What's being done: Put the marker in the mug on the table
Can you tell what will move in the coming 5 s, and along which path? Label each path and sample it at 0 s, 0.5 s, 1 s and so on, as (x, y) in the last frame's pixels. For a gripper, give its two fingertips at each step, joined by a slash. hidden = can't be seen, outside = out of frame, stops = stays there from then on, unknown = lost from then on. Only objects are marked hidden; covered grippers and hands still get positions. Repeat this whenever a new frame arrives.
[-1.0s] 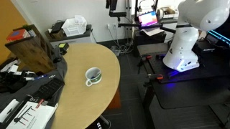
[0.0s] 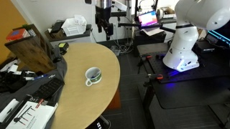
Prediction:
blue-capped marker: (96, 75) (96, 75) (96, 75) (96, 75) (96, 75) (96, 75) (96, 75) (96, 74) (96, 71) (94, 63) (96, 61)
white and green mug: (93, 76) (93, 76) (93, 76) (93, 76) (93, 76) (93, 76) (93, 76) (93, 76) (93, 76) (92, 73) (91, 72)
gripper: (100, 33)/(107, 40) (94, 50)/(99, 57) (90, 59)/(94, 66) (91, 59)/(94, 66) (93, 69)/(95, 76) (92, 71)/(92, 74) (96, 73)/(96, 77) (97, 73)/(97, 75) (95, 70)/(96, 72) (94, 61)/(95, 62) (97, 58)/(98, 59)

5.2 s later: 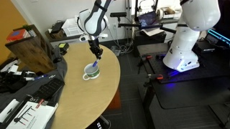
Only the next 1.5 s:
blue-capped marker: (97, 61) (106, 55) (106, 57) (106, 60)
gripper: (98, 58)/(100, 59) (106, 52)/(108, 53) (107, 57)/(109, 57) (102, 58)/(106, 57)

